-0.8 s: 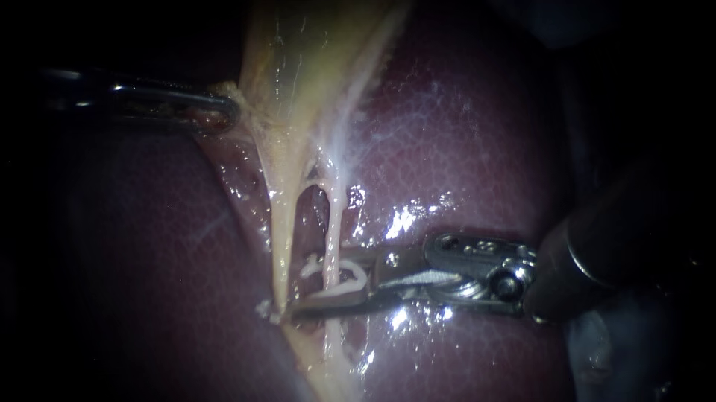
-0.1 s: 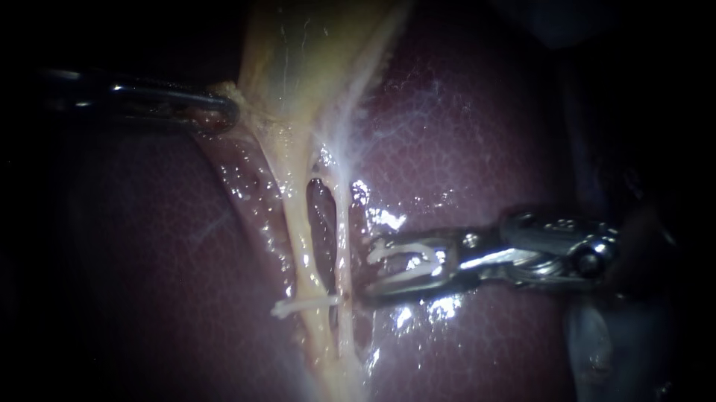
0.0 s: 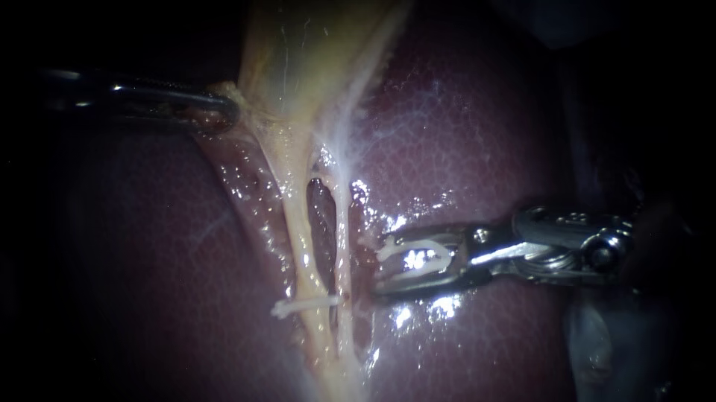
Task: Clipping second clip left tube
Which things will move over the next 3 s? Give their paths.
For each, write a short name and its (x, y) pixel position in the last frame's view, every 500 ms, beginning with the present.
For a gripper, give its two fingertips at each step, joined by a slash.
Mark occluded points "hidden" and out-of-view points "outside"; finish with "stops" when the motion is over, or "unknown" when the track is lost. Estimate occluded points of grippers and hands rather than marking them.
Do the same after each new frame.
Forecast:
white surgical clip: (414, 261) (385, 265) (364, 271) (349, 274) (318, 283) (297, 286) (291, 276)
right gripper: (383, 237)/(373, 291) (352, 243)/(338, 298) (333, 252)/(318, 304) (320, 258)/(305, 306) (286, 270)/(276, 316) (261, 276)/(255, 321) (252, 275)/(249, 309)

